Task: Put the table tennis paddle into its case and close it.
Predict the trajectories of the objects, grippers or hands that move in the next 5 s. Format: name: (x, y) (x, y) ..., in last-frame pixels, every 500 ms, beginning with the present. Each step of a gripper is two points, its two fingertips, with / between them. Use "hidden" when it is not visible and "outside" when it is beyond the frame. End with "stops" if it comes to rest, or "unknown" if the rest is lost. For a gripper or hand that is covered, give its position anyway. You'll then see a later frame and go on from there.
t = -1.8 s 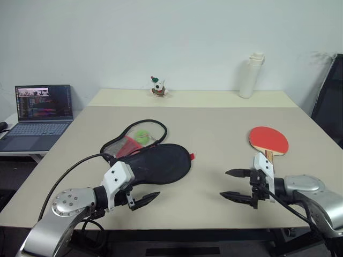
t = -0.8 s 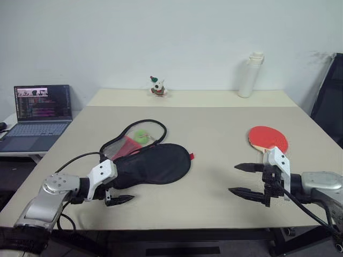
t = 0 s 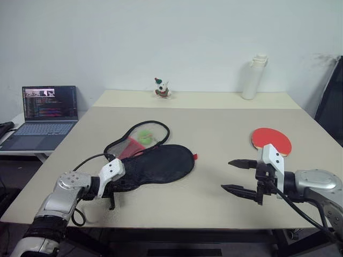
red table tennis paddle: (269, 143) (269, 143) (269, 143) (269, 143) (269, 143) (269, 143) (269, 143) (269, 143) (267, 143) (265, 142) (263, 140)
red and black paddle case: (150, 157) (171, 153) (177, 152) (181, 151) (181, 150) (178, 150) (182, 153) (193, 157) stops
green plush zipper charm: (146, 138) (156, 137) (158, 137) (160, 137) (159, 137) (156, 137) (159, 138) (167, 140) stops
left gripper: (135, 184)/(133, 179) (181, 180)/(178, 177) (182, 180)/(175, 171) (173, 176)/(165, 163) (158, 170)/(151, 156) (160, 168)/(152, 154) (163, 165)/(156, 151) (173, 164)/(166, 149) (176, 162)/(169, 147) (178, 161)/(172, 145) (178, 161)/(172, 145)
right gripper: (220, 185)/(228, 163) (223, 184)/(230, 161) (225, 175)/(235, 158) (218, 167)/(231, 158) (199, 168)/(214, 164) (188, 170)/(195, 167) (212, 168)/(213, 165) (231, 165)/(232, 162) (240, 160)/(246, 157) (248, 155)/(260, 152) (253, 150)/(266, 147)

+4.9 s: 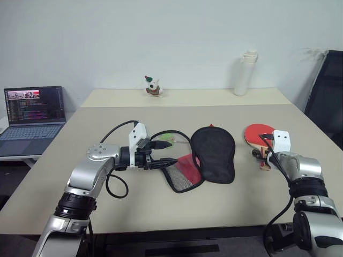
red table tennis paddle: (264, 141) (257, 133) (243, 131) (219, 140) (212, 144) (211, 145) (211, 147) (214, 147) (217, 148) stops
red and black paddle case: (193, 157) (191, 157) (190, 157) (190, 157) (190, 157) (190, 157) (190, 157) (191, 158) (196, 155) (213, 149) (214, 151)
left gripper: (178, 160)/(173, 145) (175, 163)/(169, 148) (173, 166)/(167, 150) (175, 167)/(168, 152) (175, 169)/(168, 153) (174, 169)/(167, 154) (164, 171)/(158, 158) (151, 171)/(147, 166) (169, 160)/(168, 159) (202, 141)/(201, 140) (190, 145)/(189, 143)
right gripper: (253, 152)/(267, 148) (252, 145)/(263, 142) (241, 145)/(250, 143) (217, 155)/(226, 153) (211, 158)/(220, 156) (209, 158)/(220, 156) (205, 152)/(223, 146) (214, 156)/(228, 141) (220, 162)/(234, 146) (235, 164)/(249, 151) (229, 161)/(244, 152)

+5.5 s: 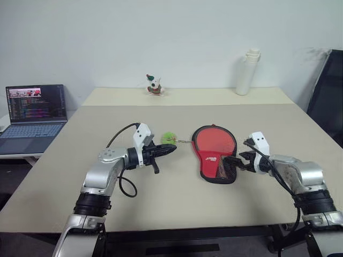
red table tennis paddle: (217, 148) (210, 146) (196, 157) (185, 170) (189, 175) stops
red and black paddle case: (215, 153) (209, 152) (196, 163) (185, 176) (189, 183) stops
green plush zipper charm: (169, 139) (164, 140) (163, 142) (163, 145) (163, 149) (163, 149) (164, 149) (166, 149) stops
left gripper: (177, 148)/(176, 146) (175, 148)/(175, 146) (169, 163)/(168, 161) (162, 178)/(162, 176) (161, 179)/(160, 177) (162, 177)/(161, 175) (159, 171)/(157, 166) (160, 157)/(150, 149) (164, 151)/(152, 142) (168, 151)/(159, 145) (167, 149)/(165, 147)
right gripper: (223, 158)/(238, 154) (217, 159)/(224, 156) (203, 172)/(206, 169) (192, 186)/(194, 183) (198, 191)/(201, 187) (201, 188)/(209, 181) (194, 176)/(208, 163) (183, 171)/(197, 158) (182, 173)/(196, 160) (181, 174)/(195, 161) (178, 175)/(193, 161)

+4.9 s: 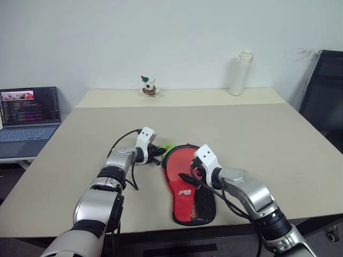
green plush zipper charm: (167, 148) (168, 142) (191, 134) (213, 139) (217, 149) (214, 148) (211, 147) (210, 146) (211, 147) (217, 151) (235, 169)
left gripper: (167, 150)/(165, 149) (168, 141)/(167, 139) (192, 133)/(190, 131) (217, 137)/(214, 135) (223, 147)/(220, 144) (210, 153)/(205, 145) (197, 158)/(190, 146) (197, 168)/(189, 153) (196, 171)/(189, 156) (198, 173)/(191, 158) (205, 175)/(198, 159)
right gripper: (178, 174)/(192, 161) (180, 178)/(193, 164) (178, 185)/(192, 171) (175, 194)/(190, 179) (177, 190)/(192, 176) (191, 172)/(207, 161) (206, 154)/(222, 146) (210, 144)/(224, 138) (211, 146)/(220, 142) (218, 151)/(221, 148) (239, 169)/(241, 167)

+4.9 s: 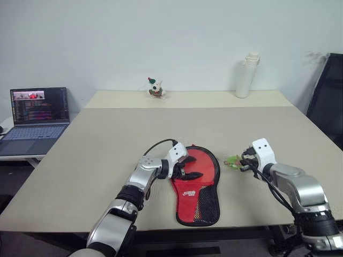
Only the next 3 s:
green plush zipper charm: (235, 162) (238, 198) (244, 218) (230, 247) (220, 248) (212, 244) (212, 240)
left gripper: (203, 175)/(196, 159) (212, 175)/(205, 160) (214, 176)/(207, 160) (214, 175)/(207, 160) (215, 174)/(207, 159) (208, 176)/(201, 160) (171, 180)/(163, 164)
right gripper: (239, 162)/(241, 160) (240, 197)/(243, 194) (241, 221)/(244, 217) (235, 252)/(237, 249) (226, 252)/(229, 249) (219, 194)/(222, 180) (227, 162)/(232, 153)

